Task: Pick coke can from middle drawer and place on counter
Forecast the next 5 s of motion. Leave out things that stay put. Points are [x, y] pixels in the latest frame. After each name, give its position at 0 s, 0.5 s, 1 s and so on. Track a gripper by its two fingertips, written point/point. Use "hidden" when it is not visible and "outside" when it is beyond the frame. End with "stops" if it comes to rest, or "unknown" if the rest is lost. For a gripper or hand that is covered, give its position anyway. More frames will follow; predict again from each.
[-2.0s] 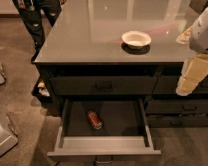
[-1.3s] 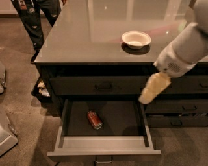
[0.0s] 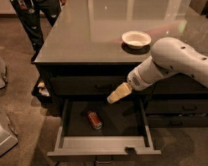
red coke can: [95, 120] [95, 120] [95, 120] [95, 120] [95, 120] [95, 120] [95, 120] [94, 120] [92, 120] [91, 119] [90, 115]
robot gripper with yellow fingers: [110, 101]/[133, 79] [102, 107]/[124, 87] [94, 113]/[116, 95] [87, 118]/[108, 102] [83, 121]/[103, 107] [81, 124]/[101, 111] [80, 127]/[100, 114] [81, 129]/[100, 117] [83, 128]/[98, 118] [86, 126]/[97, 119] [88, 122]/[97, 116]

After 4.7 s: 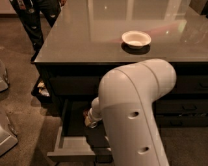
red coke can: [90, 118] [91, 113] [94, 109] [98, 94] [96, 73] [91, 54] [83, 42] [80, 44] [81, 44] [83, 43] [85, 42]
robot gripper with yellow fingers: [87, 125]/[96, 119] [89, 121]/[98, 114] [94, 118]/[103, 110] [101, 105]/[109, 95] [99, 85]/[108, 74] [94, 67]/[102, 55] [86, 55]/[94, 43] [81, 54]/[88, 44] [80, 53]/[88, 44] [82, 53]/[90, 44] [83, 53]/[92, 43]

